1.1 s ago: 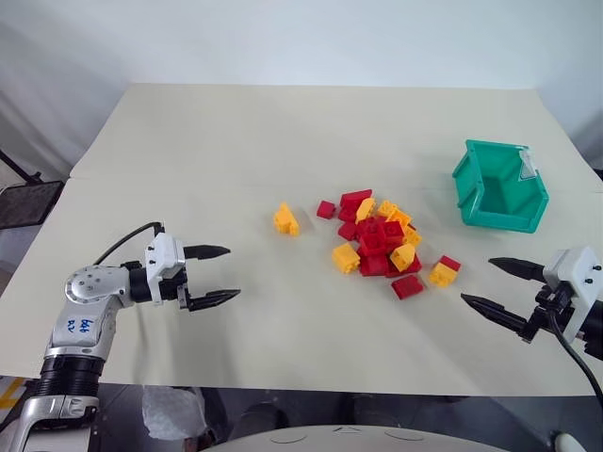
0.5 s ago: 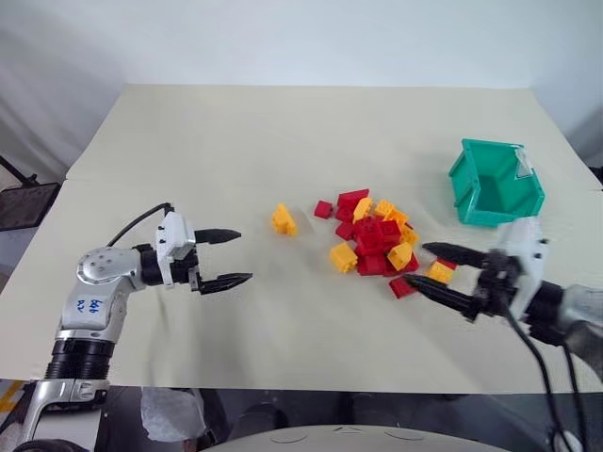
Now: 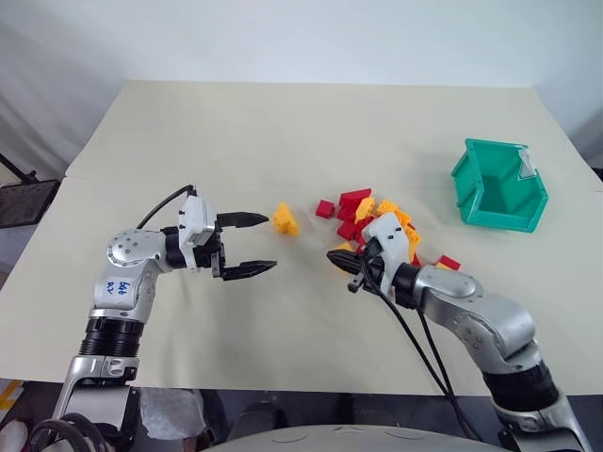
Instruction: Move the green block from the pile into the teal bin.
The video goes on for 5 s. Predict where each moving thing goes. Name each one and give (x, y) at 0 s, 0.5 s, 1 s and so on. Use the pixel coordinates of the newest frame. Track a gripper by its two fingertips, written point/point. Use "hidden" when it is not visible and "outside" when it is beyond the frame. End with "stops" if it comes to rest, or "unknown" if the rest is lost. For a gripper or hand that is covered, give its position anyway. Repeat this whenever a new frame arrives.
green block: hidden hidden (387, 242) (387, 242) (387, 242) (387, 241) (384, 240) (402, 219) (468, 170) (511, 163) (499, 191)
long yellow block: (399, 220) hidden (428, 205) (431, 205) (431, 205) hidden hidden (431, 205) stops
small yellow block: (387, 209) (389, 196) (376, 183) stops
rounded yellow block: (402, 256) hidden hidden (443, 246) (443, 246) (443, 246) (443, 246) hidden (443, 246) stops
wide red block: hidden (374, 264) (374, 264) (374, 264) (374, 264) (375, 269) (373, 276) stops
red block: (372, 242) (385, 244) (424, 258) stops
left gripper: (269, 219)/(278, 263) (279, 222)/(286, 267) (282, 225)/(289, 270) (279, 227)/(286, 271) (276, 222)/(284, 267) (277, 227)/(286, 273) (275, 226)/(286, 272) (285, 220)/(297, 265) (321, 192)/(337, 235) (356, 166)/(375, 205) (311, 183)/(331, 219)
right gripper: (327, 252)/(327, 255) (370, 227)/(371, 229) (410, 230)/(407, 240) (479, 231)/(458, 266) (408, 207)/(385, 238) (398, 218)/(381, 248) (394, 225)/(382, 255) (406, 210)/(393, 231) (471, 163)/(457, 179) (513, 141)/(497, 160) (490, 169)/(467, 195)

